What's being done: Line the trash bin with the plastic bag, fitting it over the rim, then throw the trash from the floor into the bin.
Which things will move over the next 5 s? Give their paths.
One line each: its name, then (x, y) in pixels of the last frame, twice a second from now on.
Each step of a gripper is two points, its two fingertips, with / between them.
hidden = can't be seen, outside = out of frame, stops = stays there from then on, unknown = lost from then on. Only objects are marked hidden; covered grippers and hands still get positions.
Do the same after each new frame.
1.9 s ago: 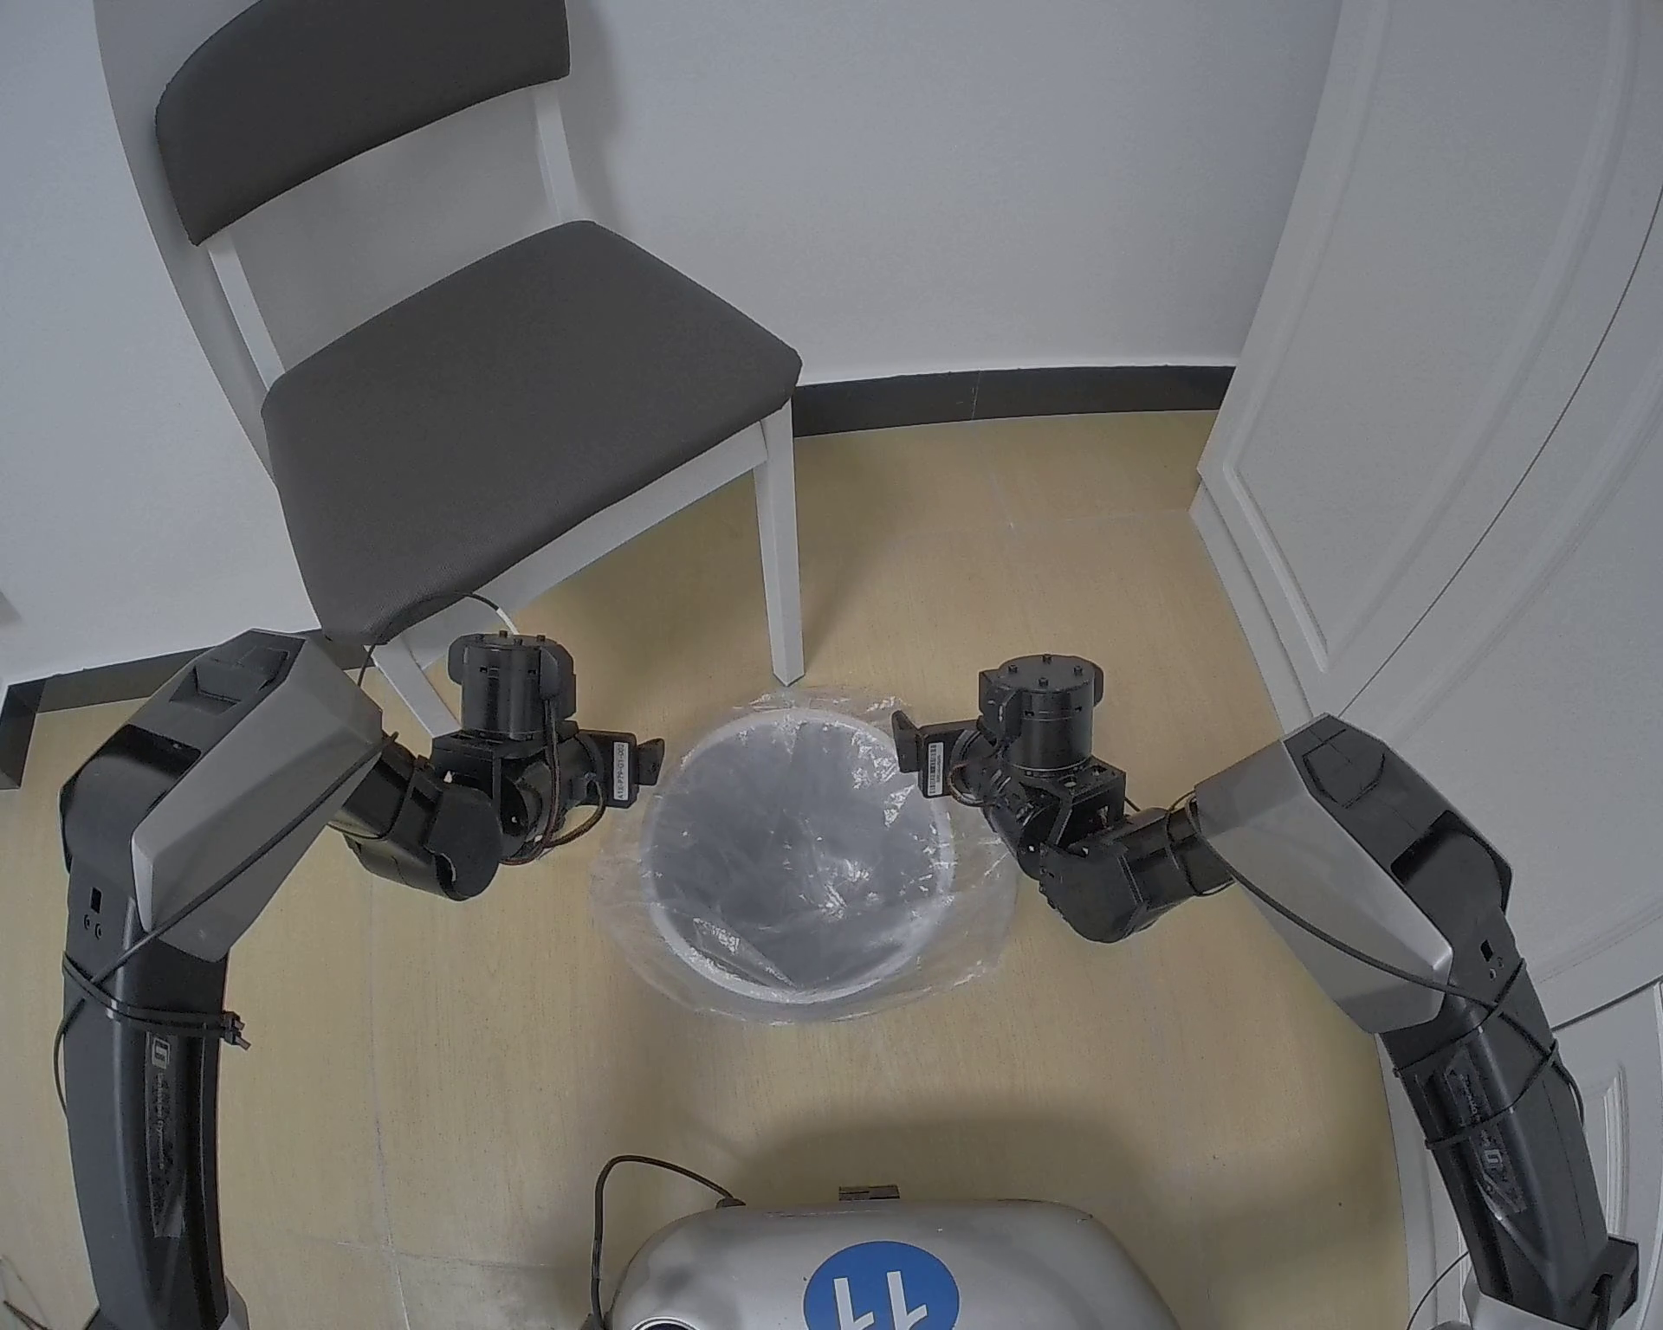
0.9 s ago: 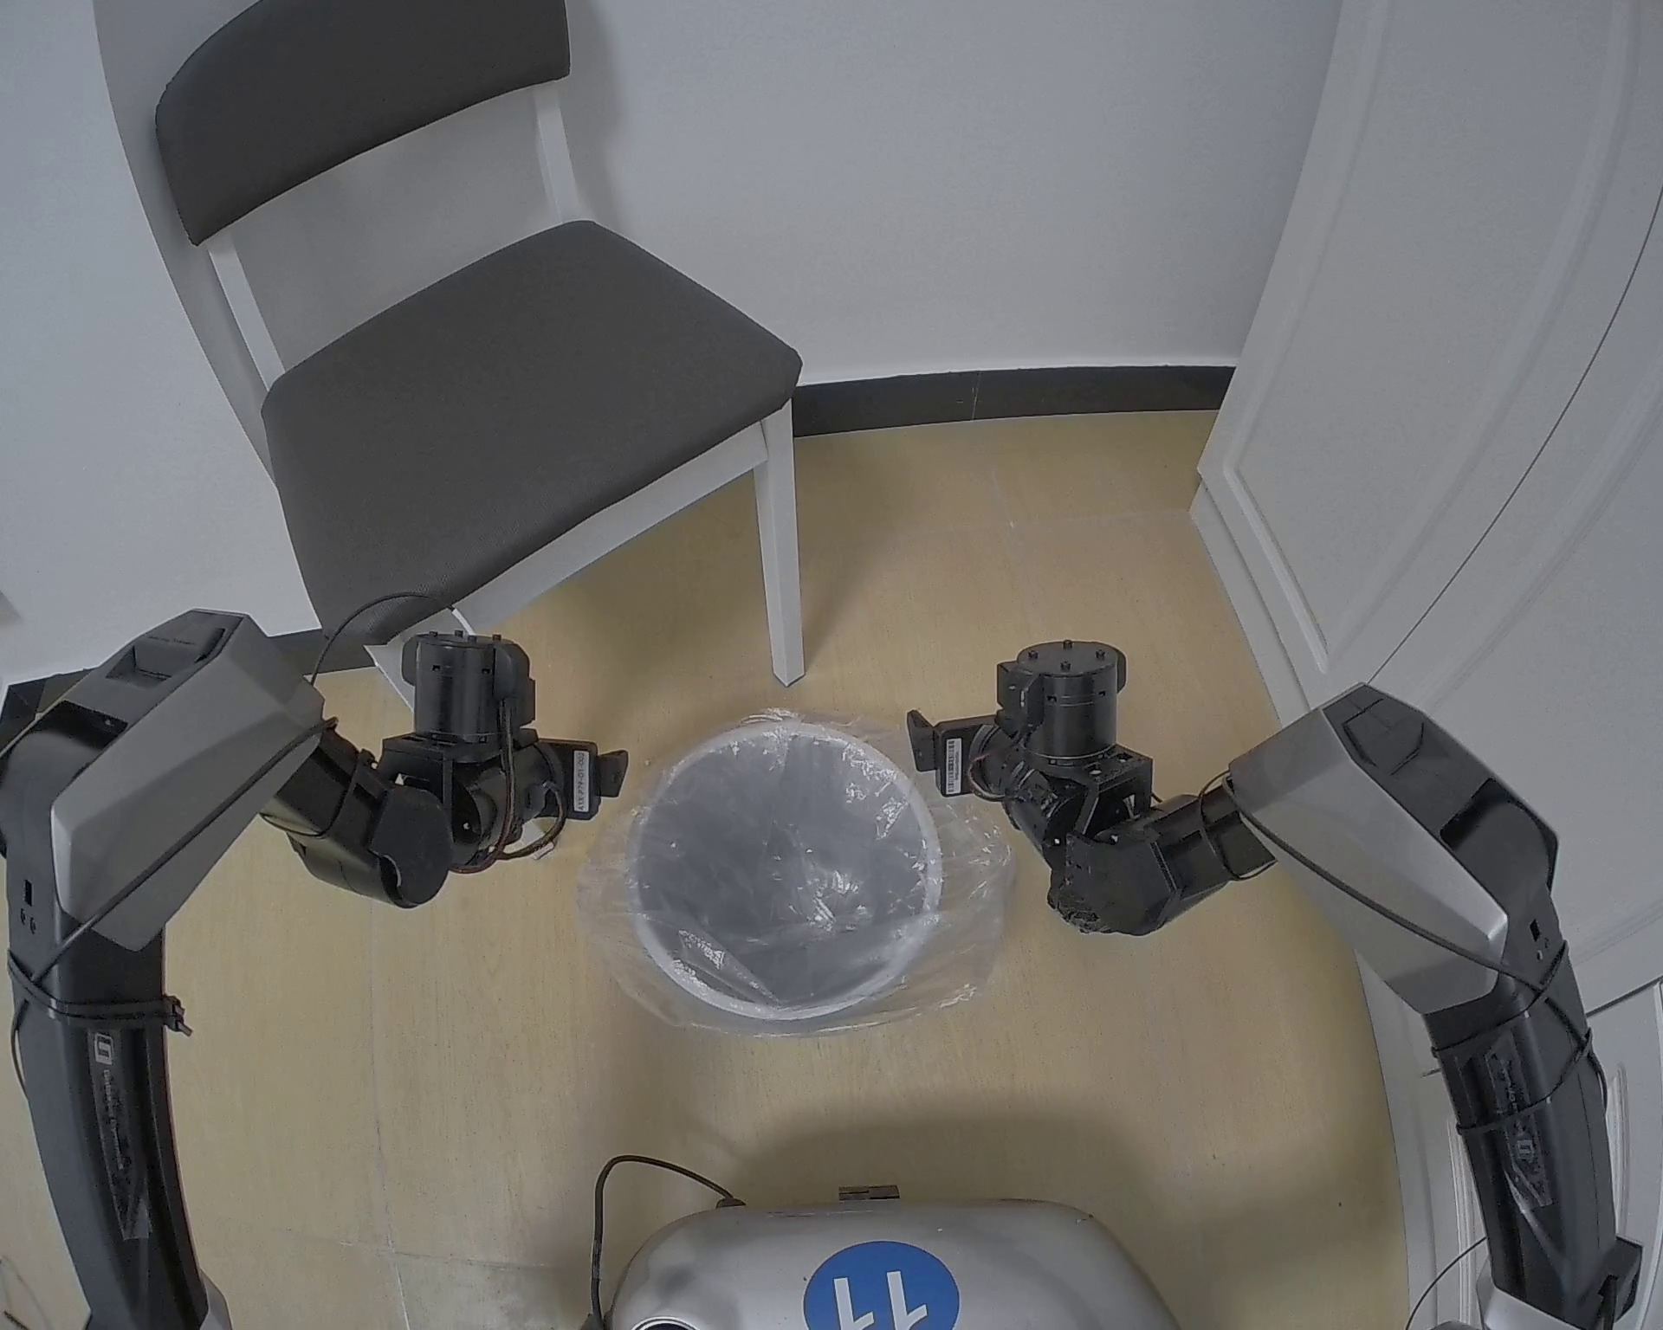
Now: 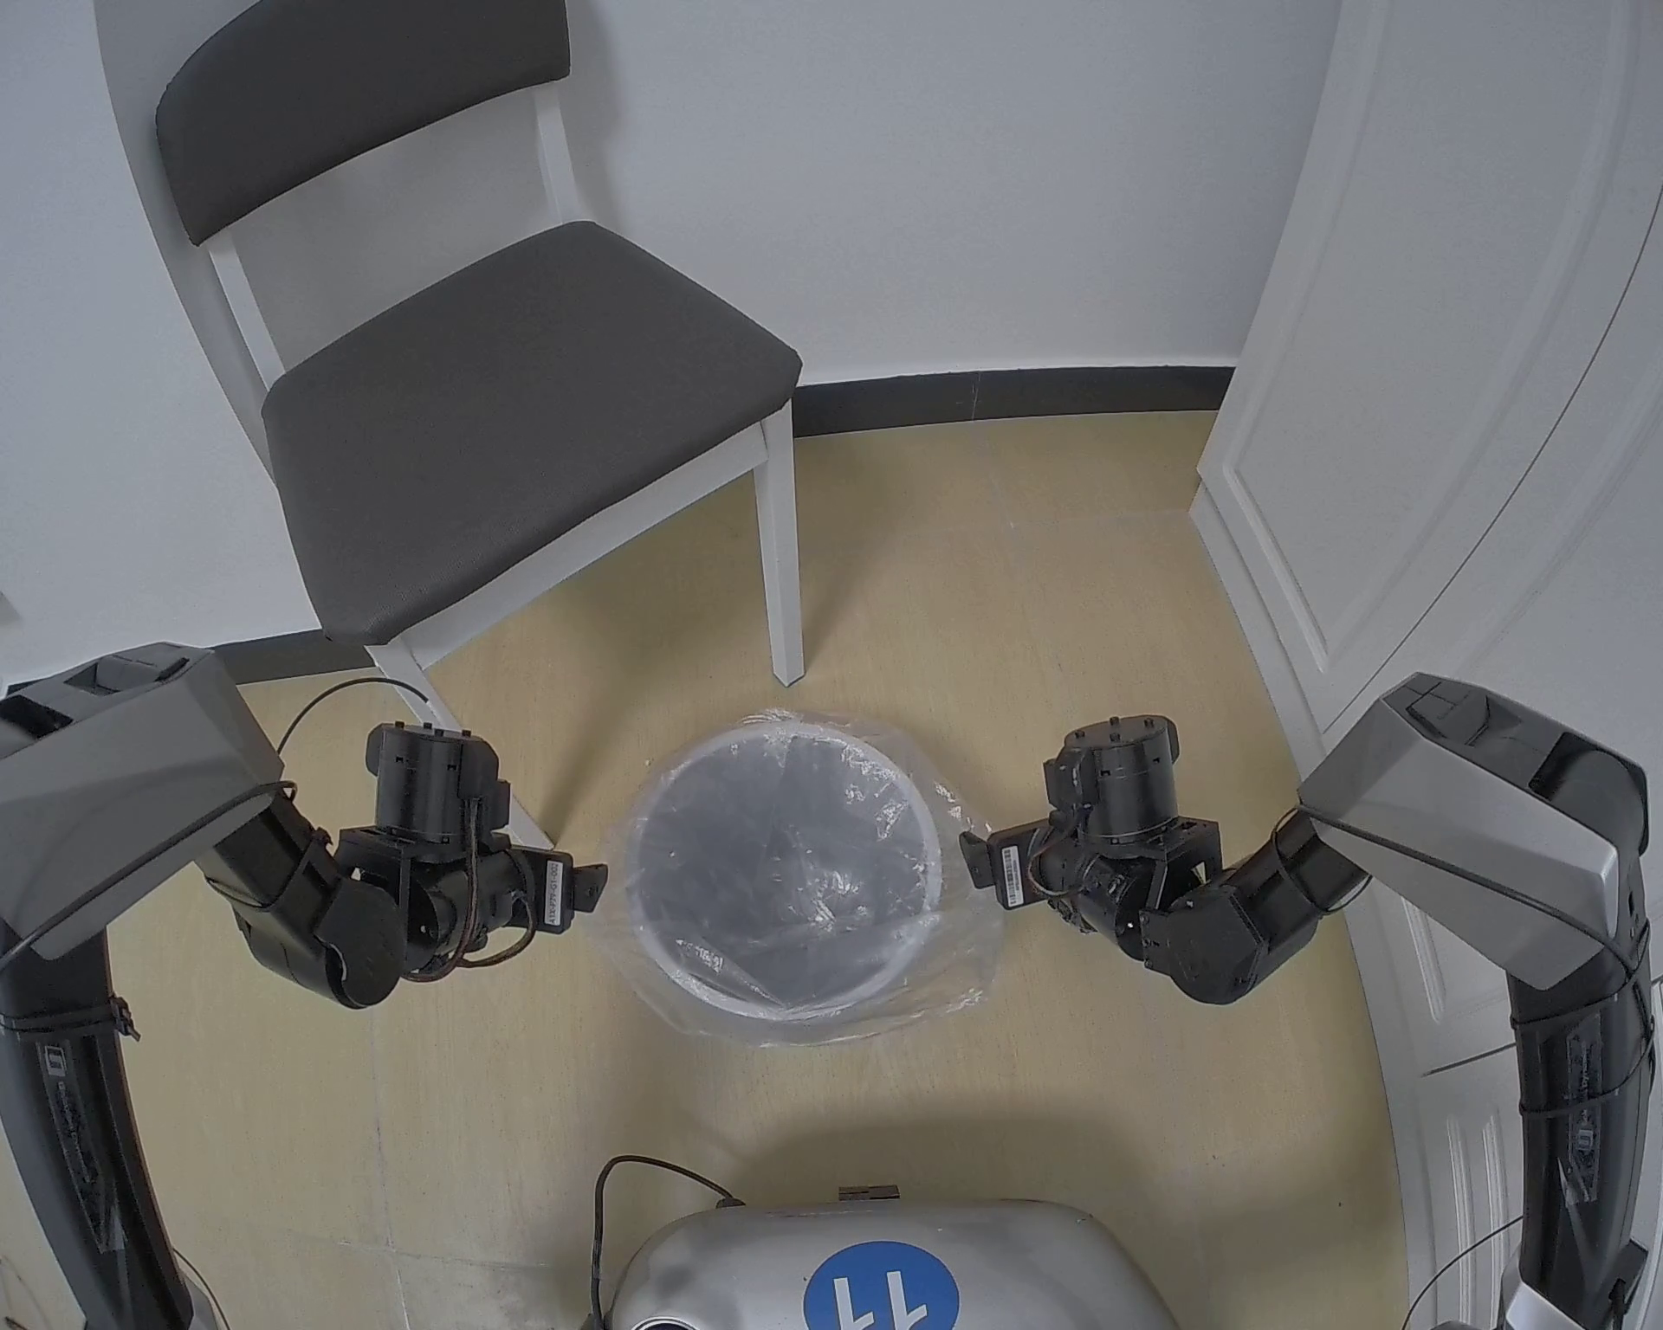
robot's left gripper: (484, 859)/(599, 878) (503, 879)/(614, 898) (520, 867)/(626, 883) (518, 862)/(622, 875) (466, 872)/(572, 889) (456, 849)/(564, 882) (457, 845)/(566, 880) (459, 837)/(569, 873) (458, 842)/(568, 877) (459, 846)/(567, 882) (472, 872)/(580, 912)
robot's right gripper: (971, 843)/(1085, 811) (976, 888)/(1086, 854) (973, 877)/(1076, 849) (966, 867)/(1067, 842) (1002, 866)/(1109, 835) (941, 1012)/(1032, 929) (904, 1029)/(985, 944) (902, 995)/(962, 936) (946, 964)/(950, 960) (970, 942)/(973, 938) (939, 963)/(1017, 898)

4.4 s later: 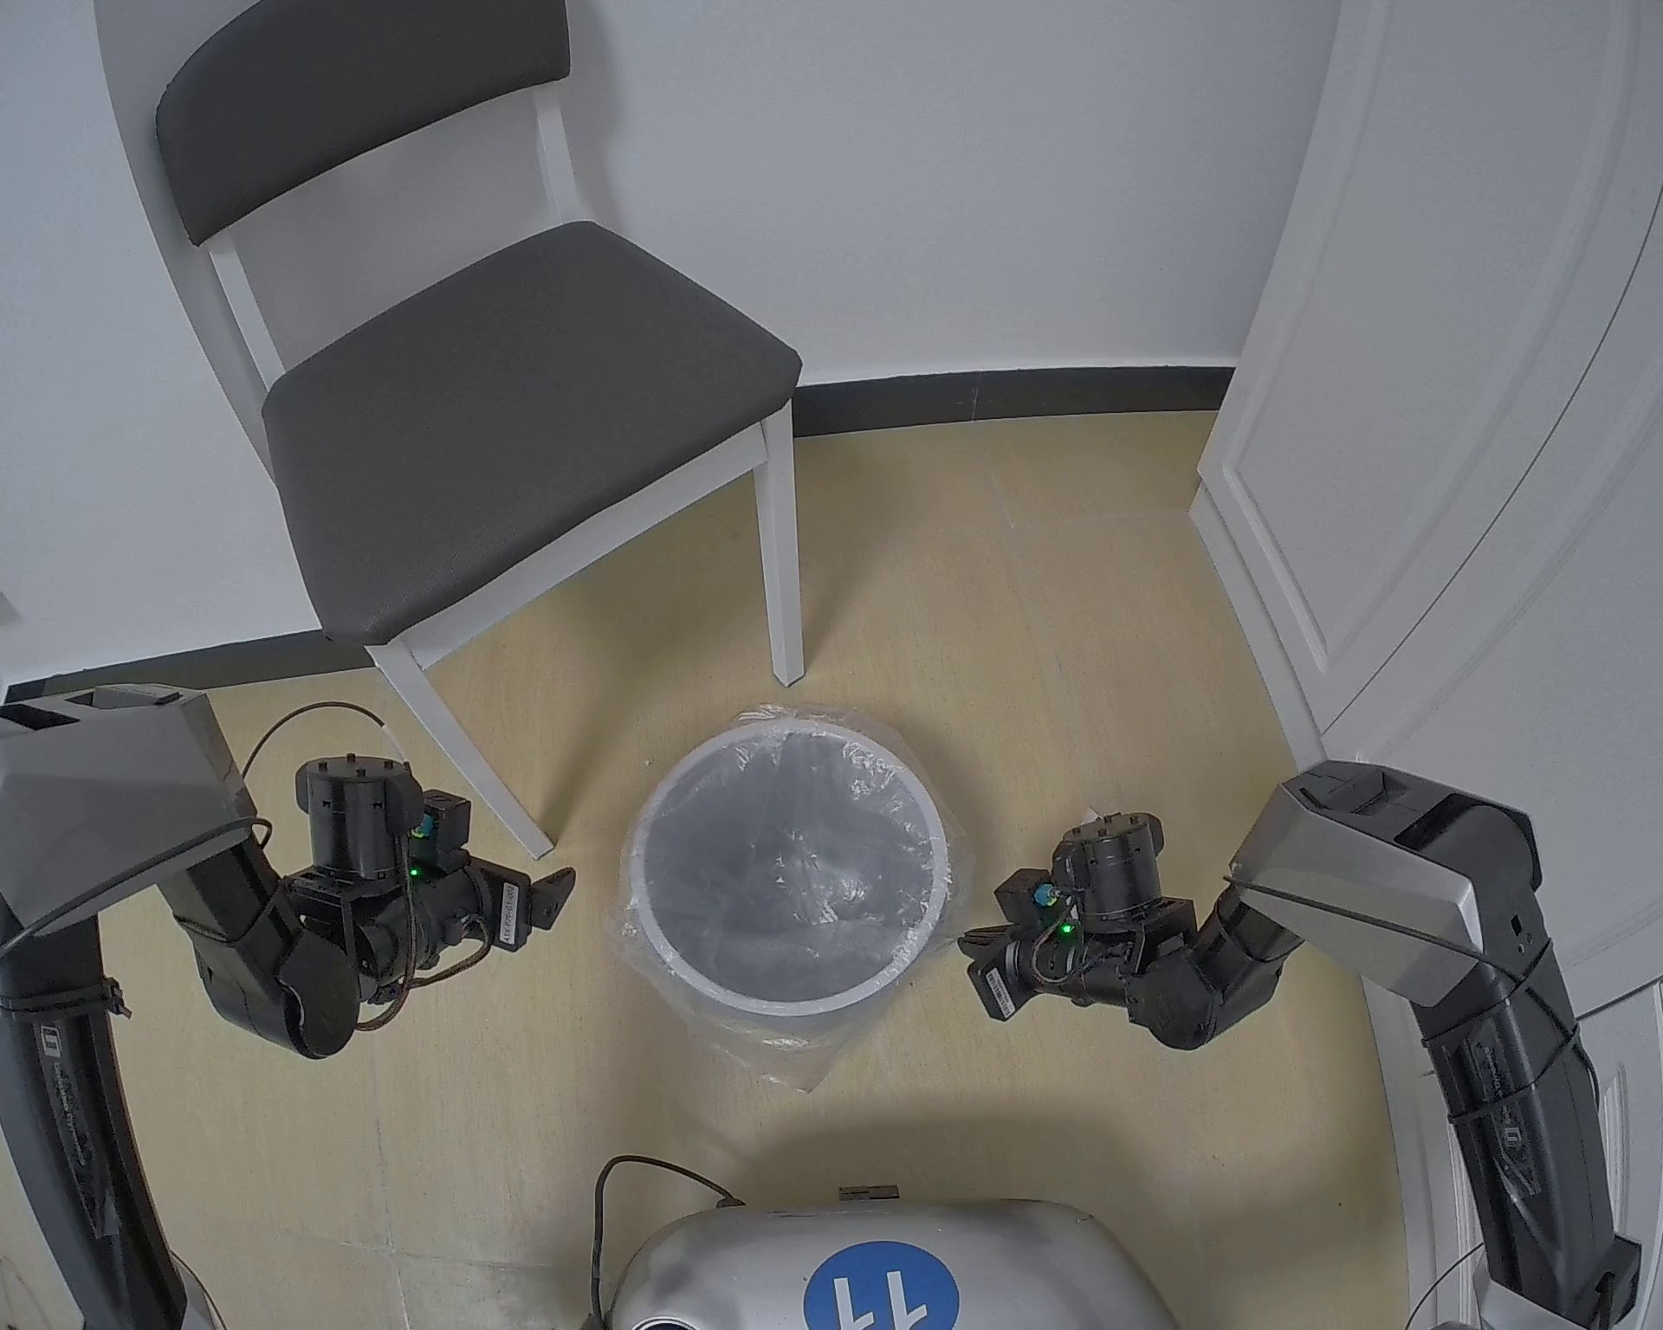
clear plastic bag: (790, 883) (790, 883) (790, 883) (790, 883) (790, 883) (795, 878) (806, 865) (806, 868) (819, 870) stops
robot's left gripper: (459, 846)/(567, 881) (463, 868)/(571, 907) (524, 897)/(617, 965) (553, 901)/(627, 979) (597, 899)/(666, 976) (653, 913)/(657, 917) (664, 868)/(667, 871) (664, 879)/(668, 882) (621, 850)/(687, 911) (575, 807)/(639, 882) (624, 723)/(707, 817)
robot's right gripper: (966, 947)/(970, 943) (943, 957)/(1007, 904) (970, 957)/(1053, 887) (1049, 879)/(1143, 814) (1091, 862)/(1185, 813) (1104, 846)/(1197, 800) (1109, 849)/(1200, 806) (1101, 869)/(1190, 828) (1100, 876)/(1188, 836) (1103, 868)/(1192, 828) (1132, 859)/(1221, 832)

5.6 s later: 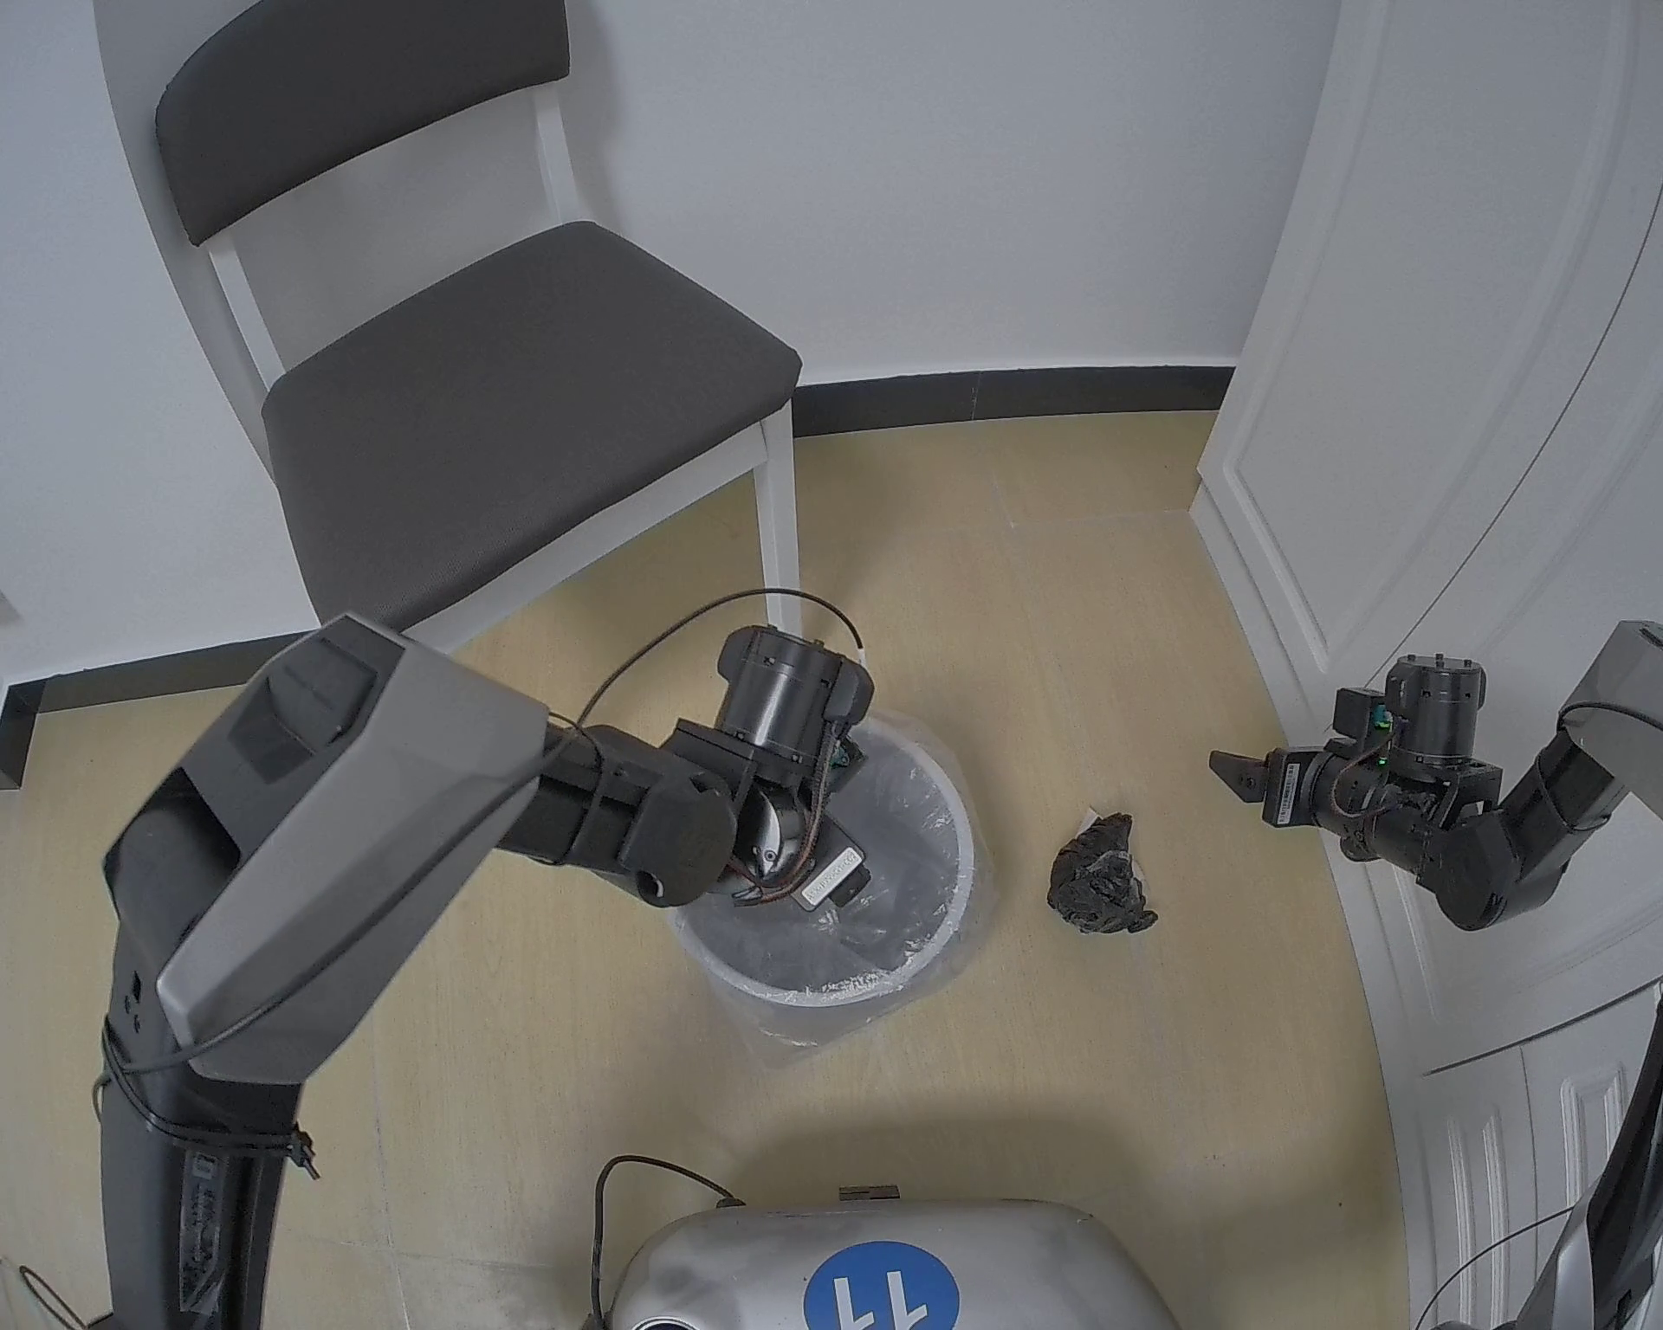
robot's left gripper: (755, 776)/(846, 869) (734, 802)/(820, 891) (713, 840)/(794, 936) (688, 894)/(768, 999) (707, 906)/(792, 1012) (735, 815)/(828, 911) (755, 847)/(838, 937) (725, 878)/(811, 972) (736, 905)/(825, 1005) (750, 867)/(846, 958) (753, 876)/(846, 962)

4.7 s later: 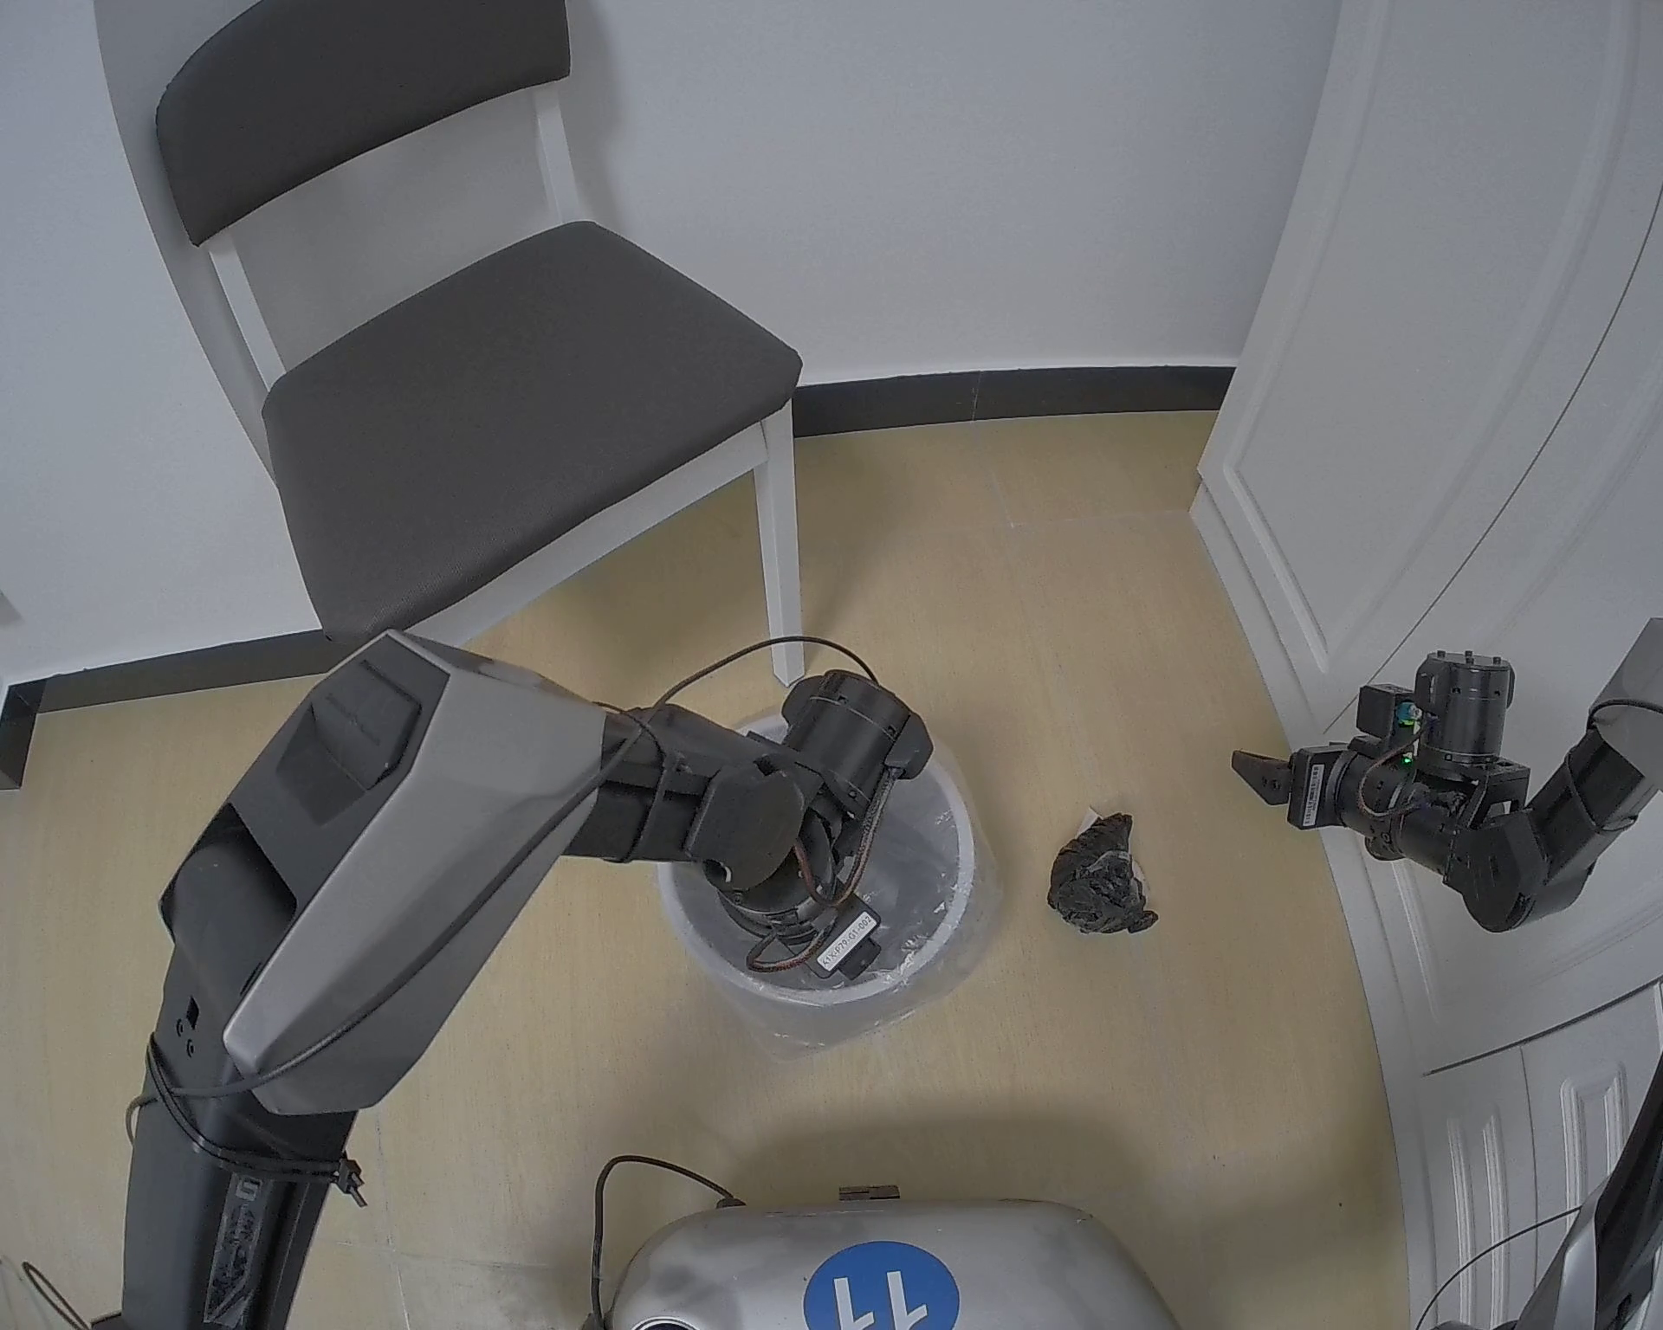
robot's left gripper: (749, 869)/(845, 959) (752, 890)/(844, 976) (758, 912)/(853, 1002) (746, 913)/(851, 1005) (648, 839)/(797, 919) (324, 797)/(493, 856) (116, 839)/(240, 871) (97, 842)/(216, 872) (115, 865)/(236, 906) (117, 872)/(238, 914) (123, 881)/(245, 925)
robot's right gripper: (1239, 764)/(1331, 755) (1240, 764)/(1331, 755) (1238, 766)/(1330, 756) (1236, 764)/(1328, 754) (1219, 782)/(1309, 766) (1166, 816)/(1258, 795) (1091, 853)/(1187, 851) (1066, 857)/(1160, 872) (1051, 851)/(1139, 882) (1047, 857)/(1132, 895) (1047, 869)/(1132, 906)

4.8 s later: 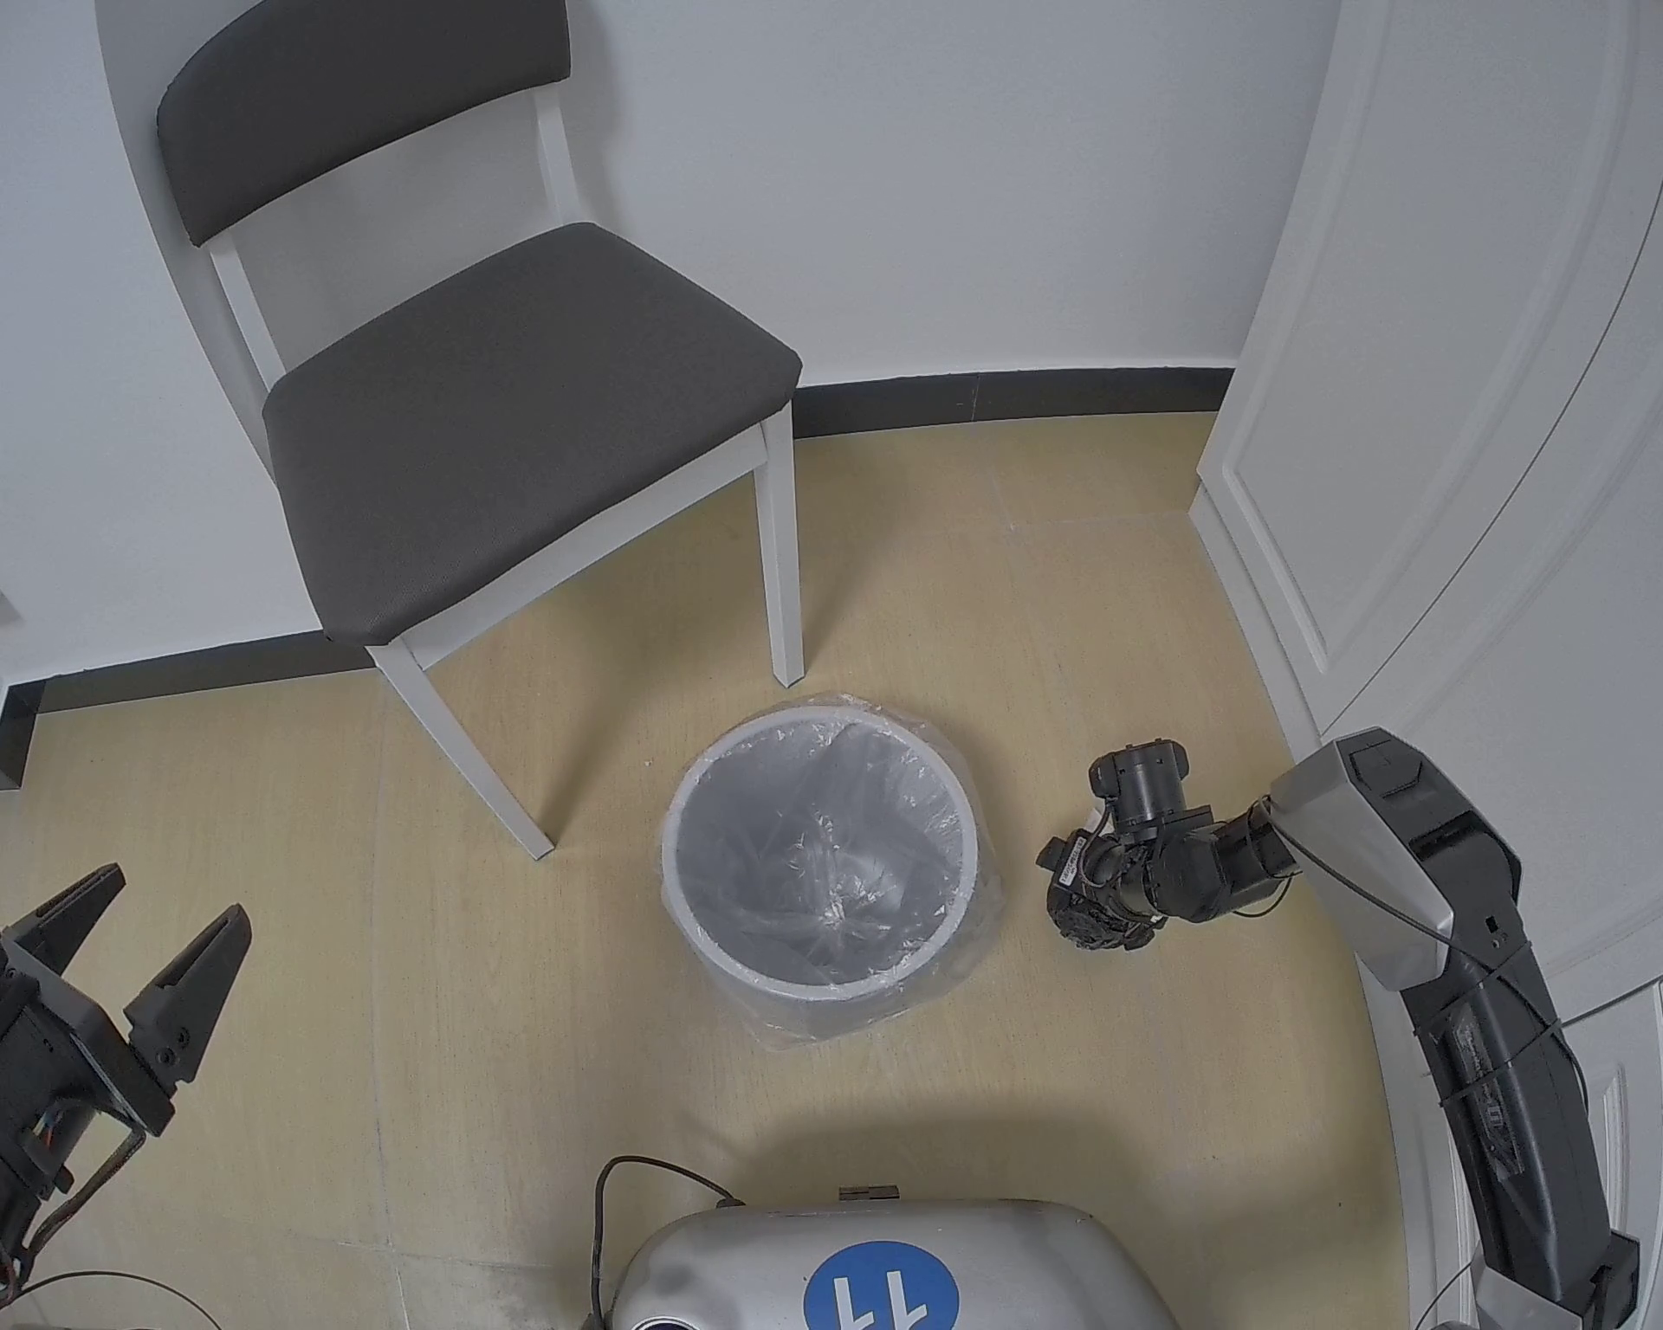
crumpled black trash with white label: (1099, 894) (1102, 896) (1097, 895) (1094, 894) (1096, 905) (1101, 930) (1138, 877) (1183, 803) (1185, 712) (1024, 674) (862, 732)
robot's left gripper: (121, 879)/(243, 922) (131, 892)/(255, 939) (160, 913)/(287, 973) (216, 966)/(354, 1031) (229, 985)/(371, 1049) (234, 998)/(377, 1072) (238, 1008)/(381, 1081) (242, 1016)/(384, 1090) (238, 1018)/(380, 1101) (227, 1010)/(370, 1096) (207, 1002)/(350, 1090)
robot's right gripper: (1047, 866)/(1132, 904) (1080, 885)/(1101, 893) (1086, 889)/(1091, 892) (1071, 885)/(1077, 888) (1083, 916)/(1089, 919) (1082, 927)/(1088, 930) (1128, 908)/(1135, 909) (1188, 817)/(1196, 817) (1199, 708)/(1207, 705) (1048, 664)/(1056, 658) (854, 743)/(862, 736)

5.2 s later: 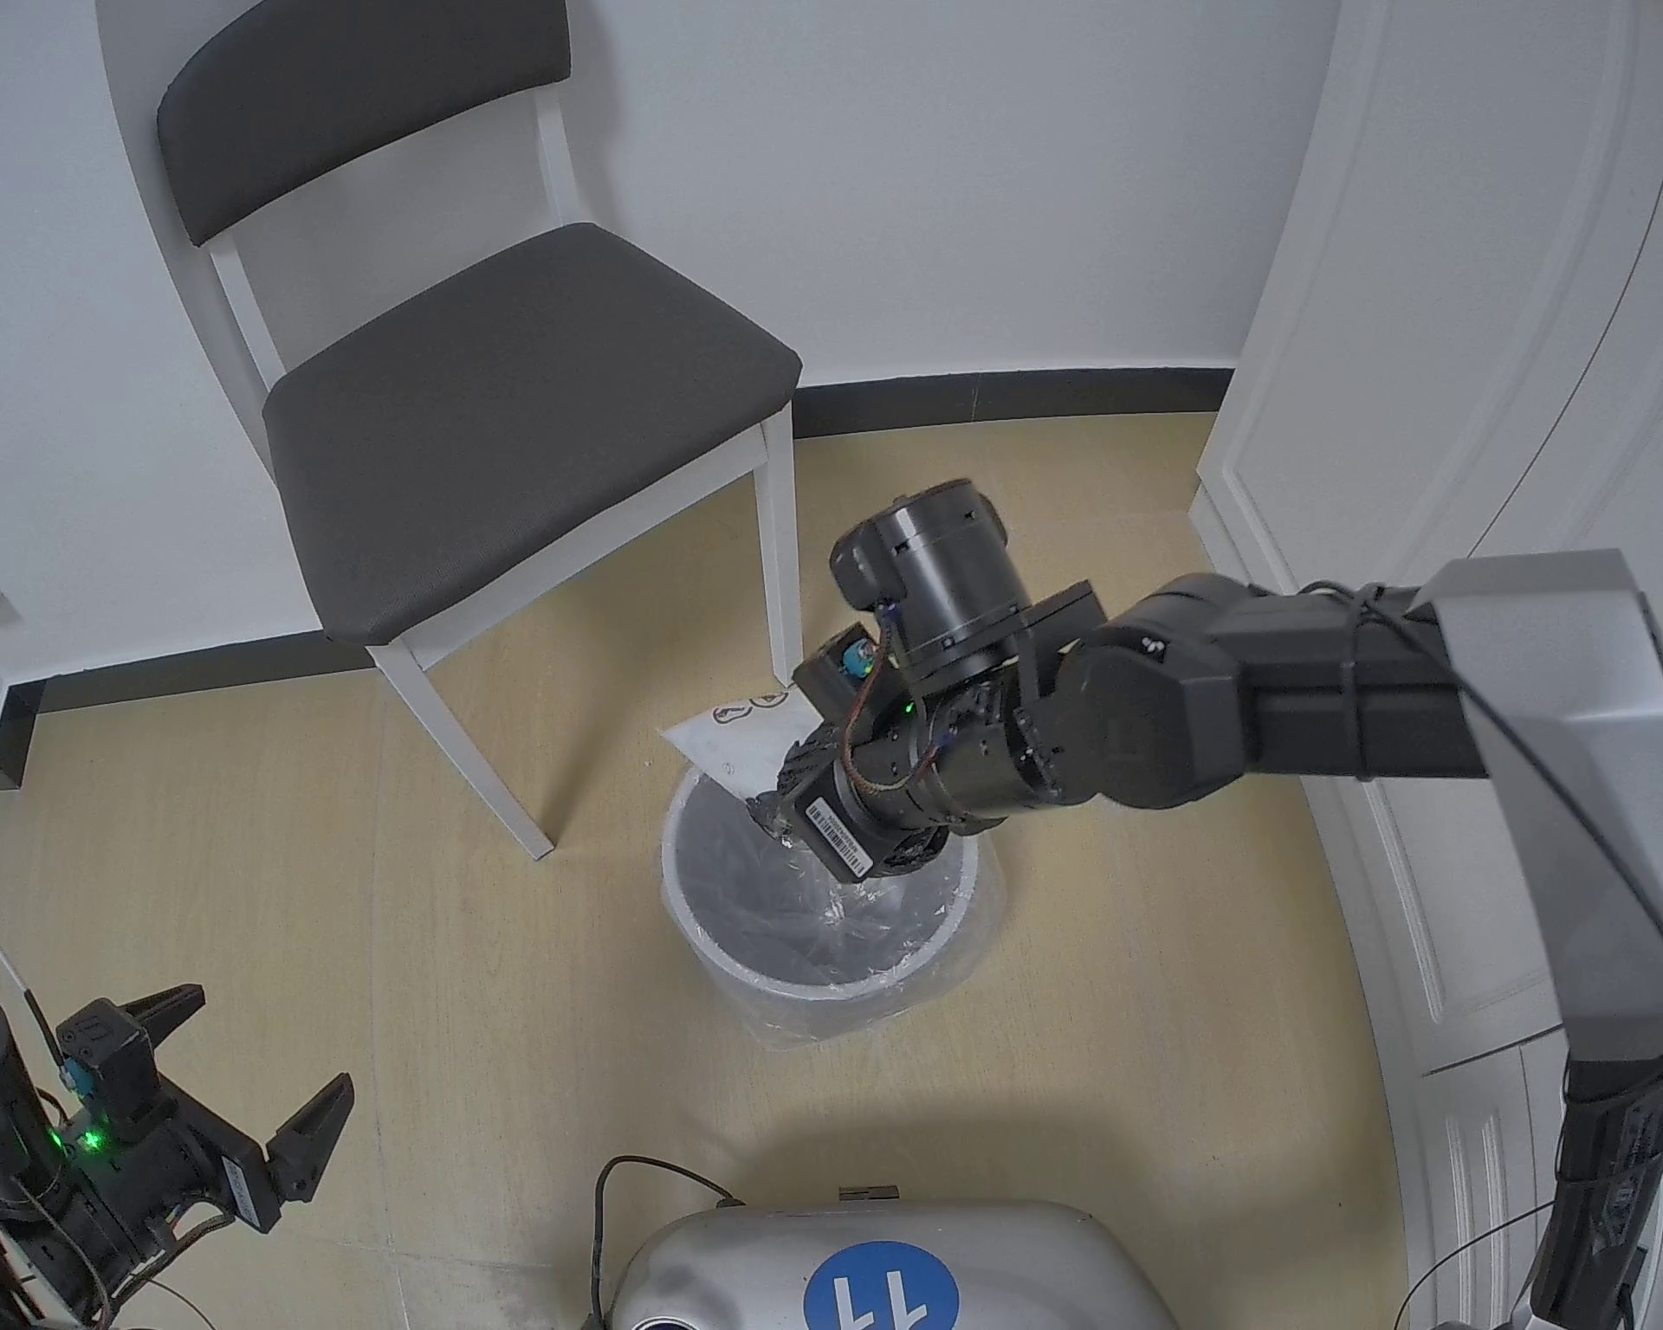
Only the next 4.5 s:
crumpled black trash with white label: (806, 777) (813, 873) (834, 896) (857, 933) (858, 922) (825, 892) (808, 897) (809, 904) stops
robot's right gripper: (813, 798)/(820, 791) (825, 883)/(831, 876) (848, 910)/(854, 904) (875, 952)/(880, 946) (878, 926)/(883, 920) (839, 908)/(844, 902) (815, 907)/(821, 901) (801, 913)/(807, 907) (790, 930)/(821, 898) (765, 952)/(844, 868)

